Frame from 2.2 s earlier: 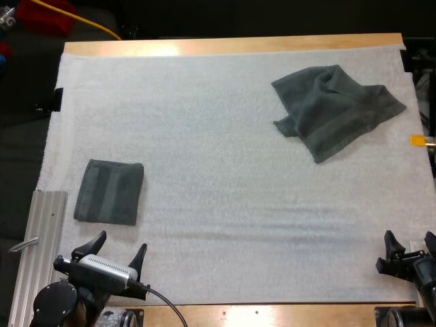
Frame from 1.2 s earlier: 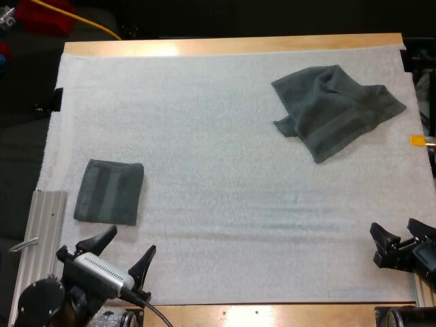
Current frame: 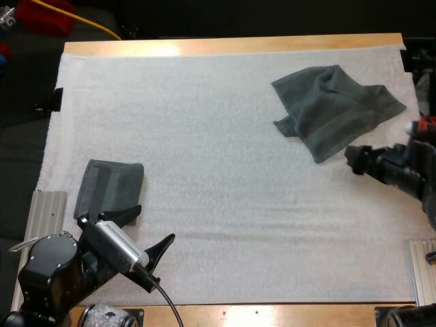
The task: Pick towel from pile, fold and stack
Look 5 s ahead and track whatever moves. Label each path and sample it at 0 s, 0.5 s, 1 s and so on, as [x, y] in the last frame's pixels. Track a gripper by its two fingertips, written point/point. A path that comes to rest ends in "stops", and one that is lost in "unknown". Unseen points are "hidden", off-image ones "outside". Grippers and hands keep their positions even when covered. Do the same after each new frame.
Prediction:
dark grey towel: [334, 109] [334, 109] [334, 109] [334, 109] [333, 108] [330, 111] [317, 119] [300, 129] [300, 122] [317, 99] [325, 99]
dark grey towel: [324, 110] [324, 110] [324, 110] [324, 110] [324, 110] [321, 112] [310, 120] [294, 130] [295, 123] [313, 101] [320, 103]
robot's right gripper: [350, 151]/[384, 145] [340, 134]/[371, 138] [329, 137]/[357, 146] [319, 137]/[344, 147] [324, 141]/[333, 145] [324, 143]/[326, 144] [292, 147]/[294, 147] [265, 171]/[267, 171] [291, 105]/[294, 105] [340, 58]/[342, 58] [324, 100]/[326, 100]

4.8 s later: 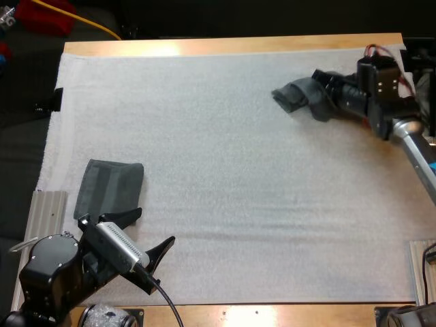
dark grey towel: [322, 95] [330, 104] [331, 104] [331, 104] [331, 104] [329, 102] [327, 100] [328, 101] [335, 90] [341, 70] [335, 67]
dark grey towel: [318, 100] [322, 107] [322, 107] [322, 107] [322, 107] [321, 106] [320, 105] [320, 106] [323, 116] [327, 129] [327, 129]
robot's right gripper: [327, 80]/[329, 81] [312, 119]/[320, 121] [301, 117]/[329, 121] [322, 110]/[355, 114] [340, 98]/[371, 110] [338, 89]/[359, 101] [344, 93]/[352, 97] [346, 92]/[347, 93] [355, 65]/[356, 66] [364, 14]/[365, 14] [349, 30]/[350, 30]

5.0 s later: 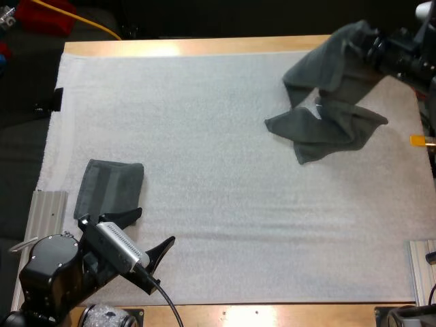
dark grey towel: [335, 67] [266, 128] [196, 179] [216, 200] [255, 195] [266, 193] stops
robot's left gripper: [142, 216]/[171, 238] [142, 216]/[171, 238] [142, 217]/[171, 239] [142, 219]/[171, 241] [142, 219]/[171, 241] [142, 219]/[171, 241] [142, 219]/[171, 241] [142, 219]/[171, 241] [142, 230]/[171, 250] [141, 241]/[169, 261] [140, 245]/[169, 264]
robot's right gripper: [349, 30]/[350, 30] [266, 97]/[267, 97] [209, 149]/[209, 148] [257, 176]/[258, 176] [312, 173]/[313, 172] [309, 179]/[336, 163] [307, 188]/[345, 167] [315, 214]/[352, 193] [303, 222]/[337, 205] [295, 224]/[326, 208] [288, 213]/[312, 201]

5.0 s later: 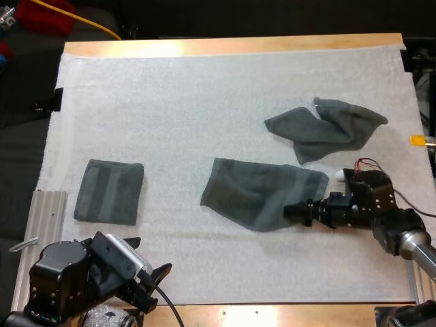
dark grey towel: [264, 193] [263, 196] [267, 199] [269, 200] [269, 200] [269, 201] [269, 201] [275, 209] [279, 215] stops
robot's left gripper: [140, 245]/[169, 264] [140, 245]/[169, 264] [141, 241]/[169, 260] [141, 241]/[169, 260] [141, 241]/[169, 260] [141, 241]/[169, 260] [141, 241]/[169, 260] [143, 240]/[171, 259] [190, 217]/[212, 223] [200, 209]/[221, 211] [210, 212]/[229, 210]
robot's right gripper: [288, 213]/[312, 201] [283, 212]/[301, 202] [296, 236]/[320, 230] [300, 257]/[325, 251] [297, 237]/[322, 234] [293, 237]/[317, 237] [293, 239]/[310, 239] [304, 248]/[305, 248] [319, 268]/[320, 268] stops

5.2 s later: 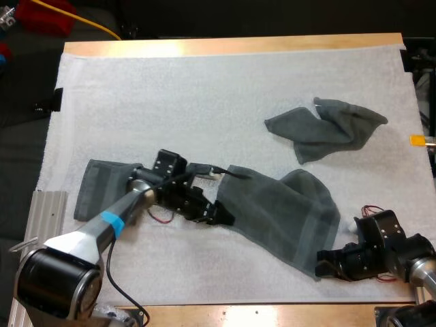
dark grey towel: [281, 215] [281, 215] [281, 215] [273, 205] [260, 195] [249, 189] [245, 223] [253, 254] [249, 245] [251, 236] [252, 227]
robot's left gripper: [218, 217]/[238, 216] [227, 219]/[245, 220] [226, 220]/[232, 221] [219, 209]/[219, 209] [206, 162]/[206, 162] [197, 173]/[197, 173] [186, 211]/[186, 212] [192, 241]/[192, 241] [205, 233]/[206, 233] [213, 213]/[213, 213] [207, 195]/[208, 195]
robot's right gripper: [319, 269]/[320, 269] [319, 269]/[320, 268] [319, 269]/[320, 268] [316, 249]/[317, 248] [313, 177]/[314, 177] [301, 180]/[302, 180] [300, 221]/[301, 221] [305, 248]/[306, 247] [298, 232]/[299, 231] [302, 203]/[304, 203] [301, 187]/[303, 187]

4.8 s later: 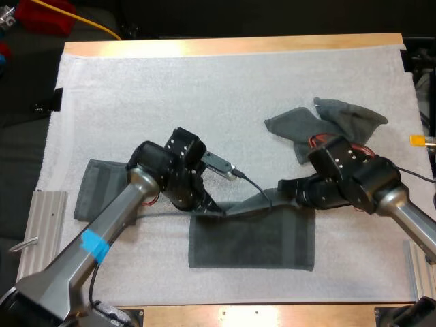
dark grey towel: [253, 231] [252, 221] [252, 215] [253, 212] stops
robot's left gripper: [210, 205]/[211, 205] [205, 183]/[205, 184] [194, 170]/[220, 173] [193, 170]/[219, 174] [184, 174]/[211, 180] [184, 191]/[214, 202] [169, 219]/[199, 227] [165, 234]/[194, 241] [160, 245]/[190, 251] stops
robot's right gripper: [300, 192]/[301, 192] [301, 179]/[302, 179] [292, 163]/[300, 164] [277, 158]/[309, 156] [290, 174]/[323, 167] [290, 194]/[324, 181] [296, 210]/[330, 196] [317, 236]/[352, 225] [320, 258]/[354, 251] [303, 256]/[333, 255] [297, 257]/[321, 260]

